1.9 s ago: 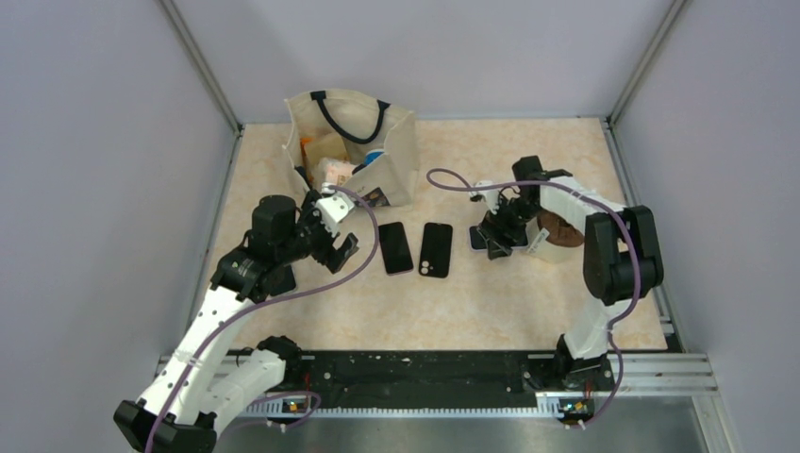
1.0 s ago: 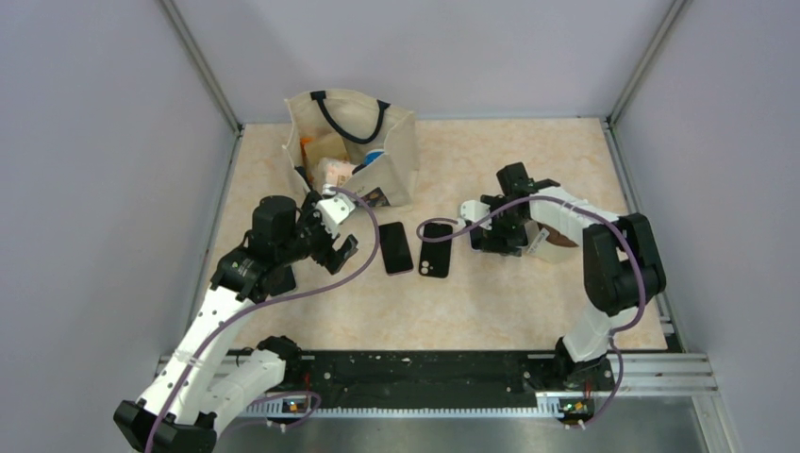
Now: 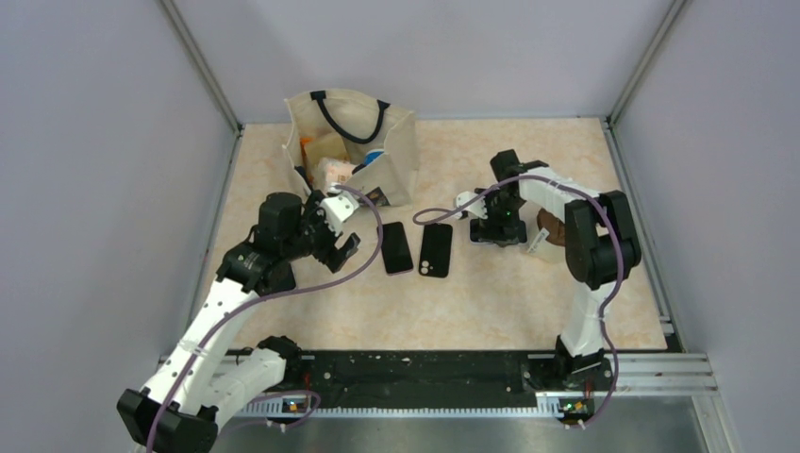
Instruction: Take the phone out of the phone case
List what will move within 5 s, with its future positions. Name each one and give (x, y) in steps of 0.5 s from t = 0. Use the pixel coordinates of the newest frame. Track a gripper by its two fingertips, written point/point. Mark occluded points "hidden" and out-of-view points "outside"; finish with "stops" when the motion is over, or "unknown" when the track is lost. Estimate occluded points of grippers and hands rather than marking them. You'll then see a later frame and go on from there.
phone in lilac case: (498, 231) (499, 230) (497, 233) (492, 241) (478, 237) (458, 224) (433, 220) (428, 215) (422, 219) (410, 227) (398, 232)
robot's left gripper: (333, 221)/(356, 248) (334, 222)/(356, 248) (326, 218)/(351, 243) (321, 210)/(350, 231) (337, 206)/(365, 225) (381, 193)/(403, 203) (407, 197)/(425, 200) (420, 205)/(425, 205) (421, 205)/(423, 206) (403, 214)/(405, 216) (380, 223)/(382, 226)
robot's right gripper: (502, 246)/(498, 216) (501, 246)/(498, 218) (499, 245)/(499, 221) (490, 255)/(493, 232) (482, 252)/(487, 229) (455, 238)/(461, 210) (432, 232)/(438, 202) (430, 230)/(437, 200) (431, 229)/(439, 198) (432, 226)/(444, 185) (429, 227)/(434, 186)

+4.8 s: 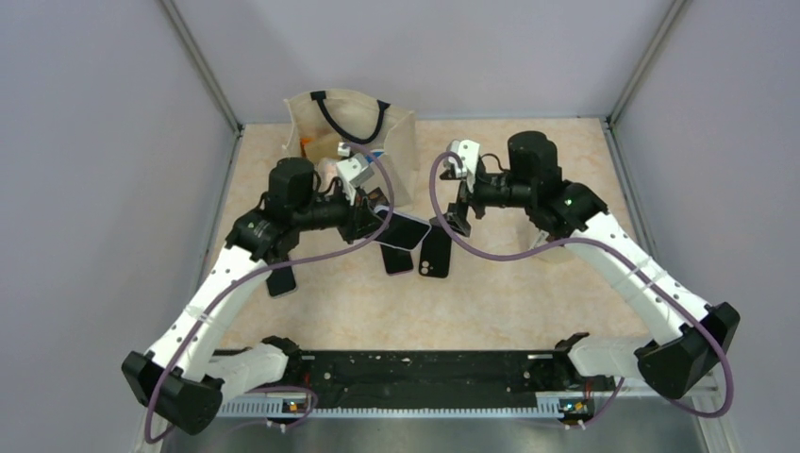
phone in lilac case: (400, 229) (393, 238) (395, 238) (398, 234) (401, 230) (402, 233) (402, 236) (406, 239) (411, 242) stops
robot's right gripper: (430, 219)/(439, 178) (424, 232)/(425, 192) (425, 243)/(421, 202) (422, 252)/(415, 220) (411, 240)/(410, 238) (412, 243)/(411, 241) (415, 246)/(415, 243) (421, 249)/(421, 246) (425, 250)/(425, 248) stops

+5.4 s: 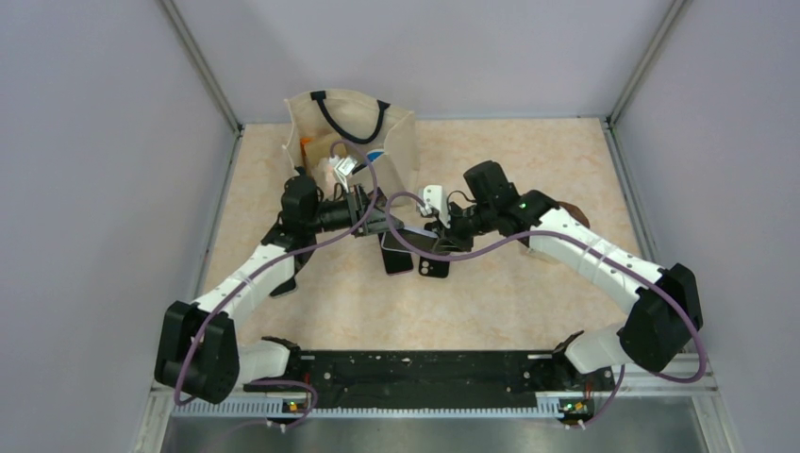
phone in lilac case: (415, 241) (414, 241) (415, 244) (416, 239) (415, 239) (416, 241) (418, 247) (423, 255) (428, 260) stops
robot's left gripper: (400, 223)/(402, 222) (399, 222)/(401, 222) (388, 222)/(394, 235) (379, 238)/(381, 266) (395, 243)/(396, 263) (397, 250)/(397, 254) (398, 258)/(397, 264) (396, 263)/(394, 271) stops
robot's right gripper: (432, 246)/(433, 243) (432, 246)/(432, 244) (432, 251)/(432, 248) (434, 249)/(434, 247) (431, 248)/(430, 245) (431, 249)/(430, 246) (433, 254)/(433, 252) (436, 261)/(436, 259) (439, 269)/(439, 267) stops

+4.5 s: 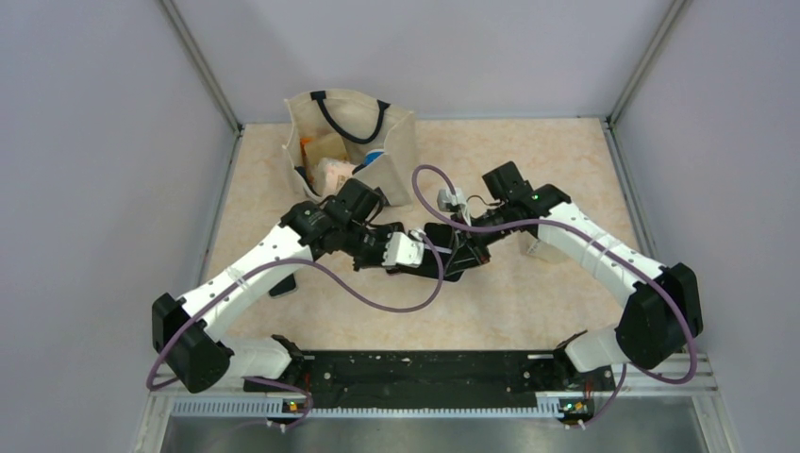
phone in lilac case: (429, 262) (429, 261) (430, 264) (432, 266) (433, 263) (438, 263) (441, 261) (434, 259) (420, 255) (417, 255) (412, 252)
robot's left gripper: (393, 262)/(392, 267) (395, 263)/(395, 268) (398, 267)/(397, 271) (398, 269)/(397, 272) (402, 264)/(402, 267) (408, 267)/(409, 269) (414, 264)/(415, 266) (405, 262)/(405, 265) (383, 248)/(380, 261) (388, 234)/(387, 251) (398, 221)/(400, 229)
robot's right gripper: (441, 271)/(440, 269) (441, 271)/(441, 268) (442, 274)/(442, 272) (442, 277)/(441, 275) (444, 275)/(444, 272) (448, 275)/(448, 273) (451, 274)/(451, 271) (445, 271)/(445, 269) (431, 266)/(430, 264) stops

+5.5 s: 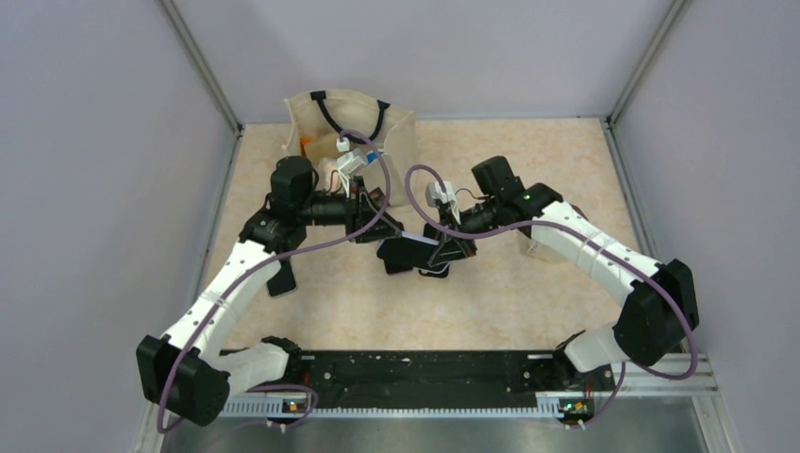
phone in lilac case: (412, 252) (417, 253) (423, 255) (430, 257) (436, 260) (440, 264) (442, 267) (440, 266) (431, 252) (429, 244) (427, 243)
robot's left gripper: (399, 225)/(401, 231) (403, 230)/(404, 231) (410, 232)/(410, 232) (415, 234)/(415, 234) (418, 237)/(419, 238) (422, 241)/(422, 242) (426, 241)/(426, 243) (425, 244)/(425, 246) (406, 241)/(407, 255) (373, 241)/(375, 259) (377, 262)/(377, 279)
robot's right gripper: (427, 262)/(427, 259) (429, 263)/(429, 260) (439, 265)/(439, 263) (444, 267)/(444, 264) (448, 271)/(448, 268) (451, 276)/(451, 274) (453, 280)/(453, 277) (454, 280)/(454, 278) (443, 265)/(443, 263) (442, 257)/(442, 254) (442, 255)/(441, 253)

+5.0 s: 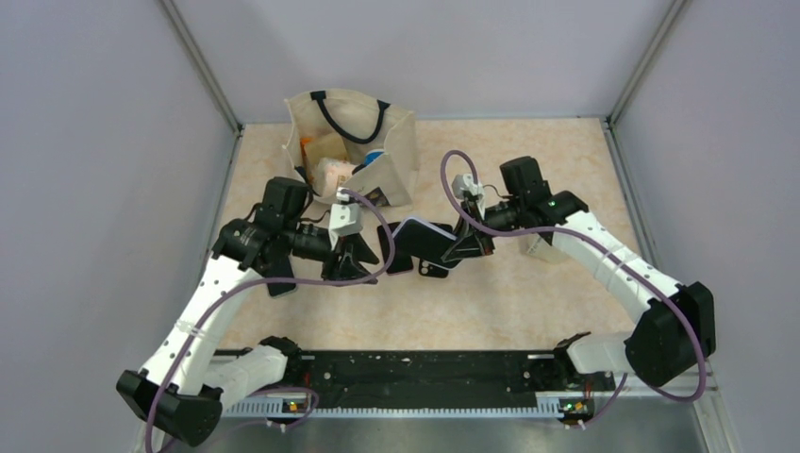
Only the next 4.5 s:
robot's left gripper: (378, 262)/(377, 279) (390, 250)/(390, 264) (392, 243)/(393, 257) (390, 246)/(391, 260) (391, 243)/(392, 256) (394, 240)/(395, 252) (396, 230)/(399, 241) (407, 224)/(409, 235) (420, 235)/(420, 236) (410, 254)/(410, 255)
robot's right gripper: (442, 255)/(441, 253) (441, 254)/(440, 252) (441, 252)/(440, 250) (441, 252)/(440, 249) (441, 252)/(440, 249) (441, 251)/(440, 248) (442, 248)/(442, 246) (441, 248)/(441, 246) (441, 252)/(440, 250) (441, 255)/(439, 228)

